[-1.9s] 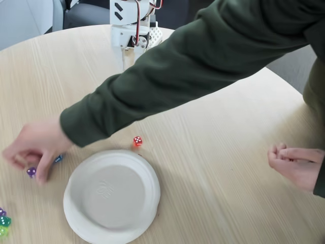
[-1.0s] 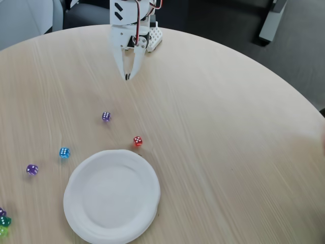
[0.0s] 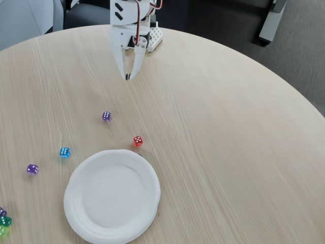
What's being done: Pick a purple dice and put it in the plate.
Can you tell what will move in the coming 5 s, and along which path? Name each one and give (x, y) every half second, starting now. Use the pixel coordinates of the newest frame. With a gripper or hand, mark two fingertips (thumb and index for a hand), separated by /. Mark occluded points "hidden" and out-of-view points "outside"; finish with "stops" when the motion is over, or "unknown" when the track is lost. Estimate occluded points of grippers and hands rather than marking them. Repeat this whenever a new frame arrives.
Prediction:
hand on the right: outside outside outside outside outside (290, 243)/(282, 242) (290, 243)/(290, 237) (287, 243)/(290, 234) (281, 243)/(284, 233) (278, 242)/(280, 232) (281, 241)/(279, 231)
gripper: (130, 77)/(130, 77) (130, 77)/(130, 77) (130, 77)/(130, 77) (132, 79)/(132, 79) (126, 105)/(124, 107) (125, 113)/(122, 115) (111, 110)/(105, 114) (106, 112)/(98, 115) (101, 120)/(93, 122) (102, 119)/(96, 122) (103, 120)/(99, 121)

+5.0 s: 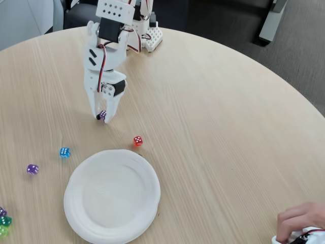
purple die: (103, 115) (103, 114) (98, 111) (89, 107) (62, 101) (56, 97) (93, 107) (130, 118) (160, 127) (159, 122) (158, 104)
hand on the right: (281, 241)/(279, 231) (288, 240)/(280, 226) (300, 229)/(293, 216) (312, 213)/(305, 202) (319, 191)/(313, 182) (312, 207)/(302, 199) outside outside outside outside outside
gripper: (103, 120)/(99, 121) (103, 120)/(101, 121) (102, 119)/(100, 120) (94, 114)/(92, 115) (62, 105)/(59, 104) (58, 102)/(55, 100) (128, 117)/(125, 117) (159, 122)/(157, 122) (163, 133)/(161, 133) (161, 128)/(159, 129) (160, 112)/(157, 113)

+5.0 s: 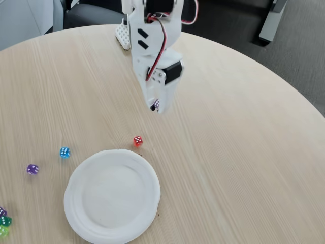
purple die: (158, 104) (158, 115) (161, 128) (165, 143) (127, 148) (114, 149) (124, 163) (180, 156) (202, 148) (211, 145) (211, 145)
hand on the right: outside outside outside (250, 236)/(234, 228) (254, 225)/(244, 199) (251, 225)/(244, 200) (251, 224)/(247, 203) (276, 228)/(265, 203) (294, 236)/(280, 207) (297, 236)/(284, 215) outside
gripper: (160, 112)/(157, 113) (159, 125)/(157, 126) (161, 133)/(159, 134) (169, 150)/(166, 151) (141, 154)/(138, 155) (116, 153)/(111, 154) (116, 154)/(109, 154) (118, 151)/(118, 151) (125, 123)/(125, 123) (95, 117)/(94, 117) (99, 119)/(98, 119)

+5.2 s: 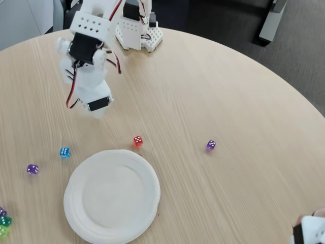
gripper: (100, 118)/(100, 118) (112, 97)/(112, 97) (128, 82)/(128, 82) (133, 81)/(133, 81) stops

